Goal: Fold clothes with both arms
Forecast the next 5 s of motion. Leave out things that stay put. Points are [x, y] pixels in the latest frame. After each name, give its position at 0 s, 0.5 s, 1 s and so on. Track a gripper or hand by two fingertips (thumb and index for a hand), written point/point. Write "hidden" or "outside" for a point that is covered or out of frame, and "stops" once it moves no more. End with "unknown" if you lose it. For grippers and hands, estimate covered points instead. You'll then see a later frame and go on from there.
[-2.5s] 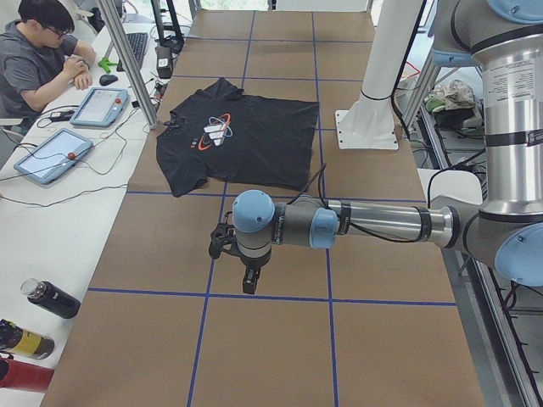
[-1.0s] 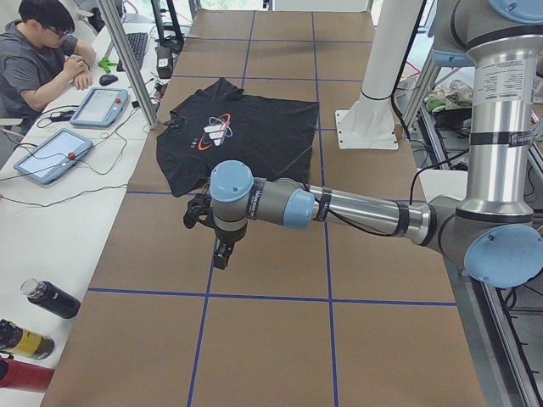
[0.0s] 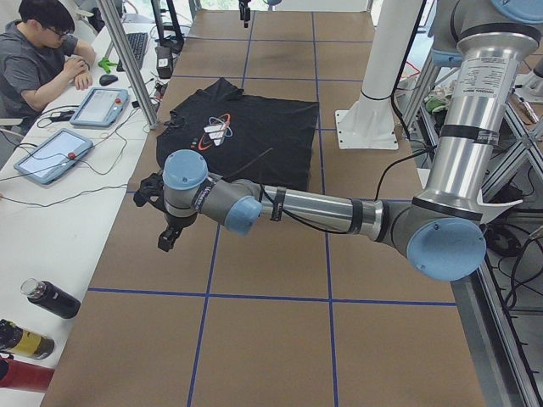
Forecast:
human hand on the left: [81, 60]/[87, 66] [81, 60]/[87, 66] [81, 60]/[87, 66] [81, 60]/[87, 66] [81, 60]/[87, 66] [81, 60]/[87, 66] [81, 60]/[87, 66] [81, 60]/[87, 66] [81, 60]/[87, 66] [81, 60]/[88, 67] [68, 69]/[74, 75]
robot's right gripper: [246, 28]/[242, 21] [230, 48]/[228, 42] [219, 69]/[219, 62] [219, 80]/[219, 73] [220, 82]/[220, 76] [221, 83]/[221, 78] [220, 80]/[220, 80] [218, 79]/[218, 79] [212, 84]/[212, 84] [210, 99]/[210, 98] [209, 107]/[209, 107]

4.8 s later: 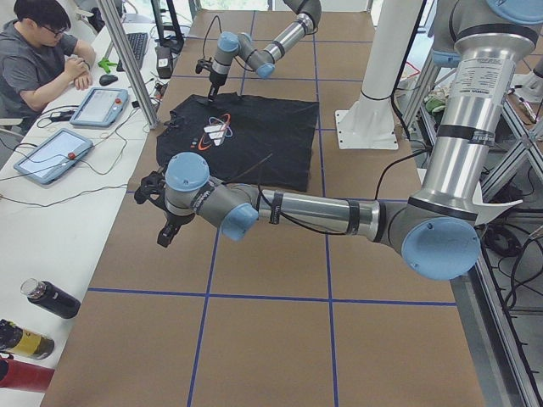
human hand on the left: [81, 60]/[88, 67] [46, 83]/[50, 90] [40, 93]/[43, 99] [37, 102]/[40, 107] [40, 103]/[41, 110] [43, 102]/[43, 110] [44, 96]/[44, 104] [45, 85]/[45, 93] [46, 74]/[46, 83] [69, 59]/[73, 67] [80, 55]/[87, 63]
robot's left gripper: [168, 240]/[185, 216] [168, 240]/[185, 216] [168, 238]/[186, 214] [165, 221]/[180, 198] [165, 209]/[176, 188] [170, 199]/[177, 180] [171, 200]/[176, 182] [174, 199]/[179, 183] [175, 197]/[178, 188] [175, 198]/[177, 190] [175, 194]/[176, 193]
robot's right gripper: [210, 105]/[210, 105] [208, 108]/[208, 108] [208, 112]/[210, 107] [215, 103]/[219, 91] [221, 71]/[221, 61] [225, 49]/[223, 41] stops

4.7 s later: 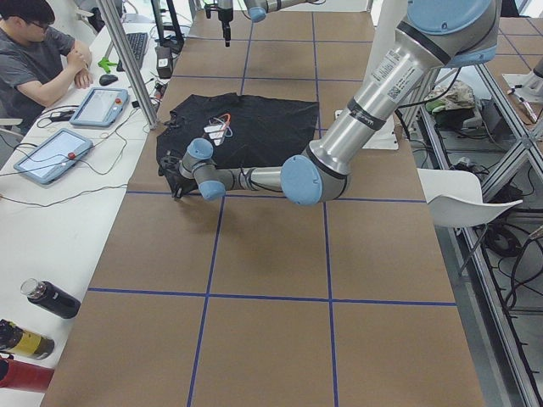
human hand on the left: [80, 53]/[87, 61] [81, 57]/[87, 65] [81, 61]/[87, 68] [81, 61]/[87, 68] [81, 60]/[87, 67] [82, 61]/[88, 68] [85, 63]/[91, 71] [87, 65]/[94, 73] stops
robot's left gripper: [175, 197]/[177, 191] [176, 192]/[176, 192] [175, 178]/[175, 177] [184, 153]/[184, 153] [190, 140]/[190, 139] [190, 138]/[190, 137] [199, 140]/[199, 127] [218, 153]/[222, 134] [244, 161]/[249, 141] [273, 175]/[278, 155] [289, 185]/[294, 166]
robot's right gripper: [228, 47]/[225, 39] [227, 47]/[225, 39] [227, 48]/[225, 40] [227, 49]/[225, 40] [228, 49]/[226, 41] [228, 50]/[226, 41] [227, 53]/[226, 45] [240, 64]/[241, 56] [274, 70]/[274, 63] [303, 77]/[304, 69] [311, 81]/[312, 74]

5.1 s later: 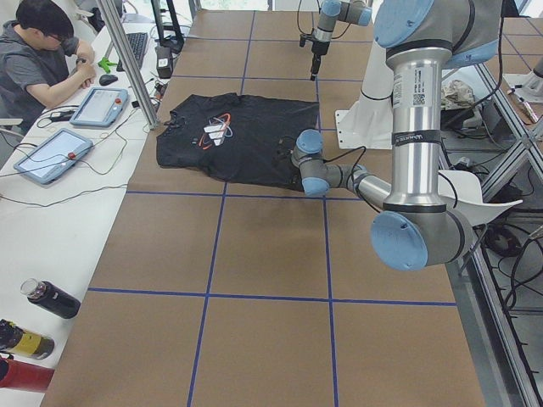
human hand on the left: [88, 65]/[95, 74] [86, 62]/[94, 71] [85, 59]/[92, 68] [85, 59]/[92, 68] [85, 59]/[92, 68] [85, 59]/[93, 68] [86, 60]/[93, 69] [87, 61]/[93, 70] [87, 62]/[93, 70] [87, 62]/[93, 70] [84, 61]/[90, 63]
robot's left gripper: [290, 186]/[295, 167] [295, 188]/[300, 171] [298, 192]/[303, 177] [300, 190]/[303, 181] [301, 188]/[302, 184] [301, 188]/[303, 182] [302, 193]/[304, 184] [303, 192]/[305, 184] [303, 192]/[305, 184] [304, 190]/[305, 186] [304, 184]/[304, 184]

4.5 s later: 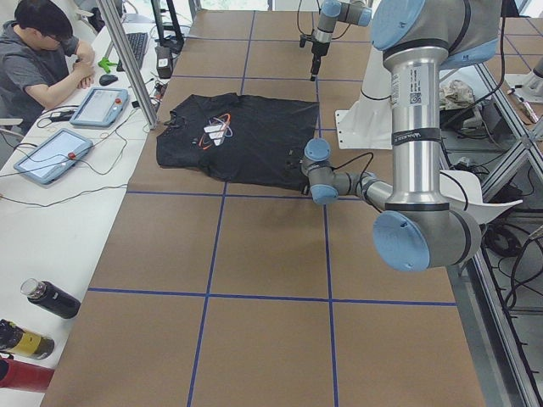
human hand on the left: [87, 62]/[93, 70] [84, 61]/[89, 62] [81, 61]/[86, 55] [81, 61]/[86, 59] [81, 61]/[87, 64] [82, 61]/[87, 68] [83, 60]/[89, 67] [84, 60]/[91, 67] [87, 60]/[94, 67] [90, 61]/[97, 67] [86, 60]/[92, 62]
robot's right gripper: [312, 82]/[312, 74] [311, 84]/[311, 76] [314, 94]/[315, 86] [316, 103]/[317, 95] [316, 104]/[317, 99] [317, 105]/[317, 101] stops

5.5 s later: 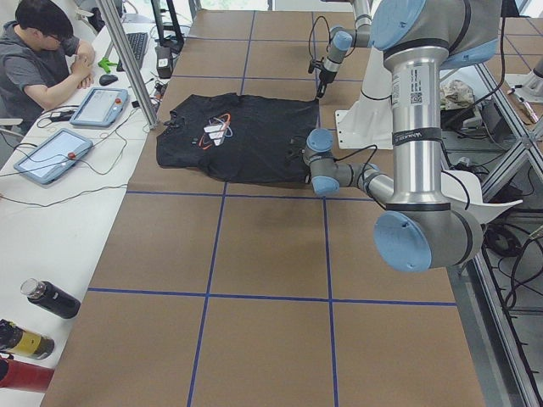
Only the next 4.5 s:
black printed T-shirt: [241, 138] [250, 136] [259, 133] [262, 134] [260, 137] [256, 139] [252, 138] stops
human hand on the left: [81, 59]/[87, 56] [82, 59]/[88, 60] [83, 59]/[89, 63] [83, 59]/[89, 63] [82, 59]/[88, 60] [81, 59]/[87, 57] [79, 60]/[85, 58] [78, 65]/[85, 66] [77, 70]/[86, 75] [76, 73]/[86, 80]
robot's left gripper: [306, 176]/[306, 176] [315, 159]/[315, 158] [334, 131]/[334, 130] [346, 117]/[346, 117] [309, 132]/[309, 132] [271, 131]/[271, 131] [247, 127]/[247, 127] [225, 139]/[225, 139] [213, 162]/[213, 161] [212, 168]/[212, 168]
robot's right gripper: [315, 103]/[315, 102] [310, 91]/[310, 91] [324, 71]/[324, 71] [340, 58]/[340, 58] [307, 68]/[307, 68] [275, 68]/[275, 68] [256, 67]/[257, 67] [244, 72]/[245, 71] [234, 81]/[234, 81] [232, 84]/[232, 84]

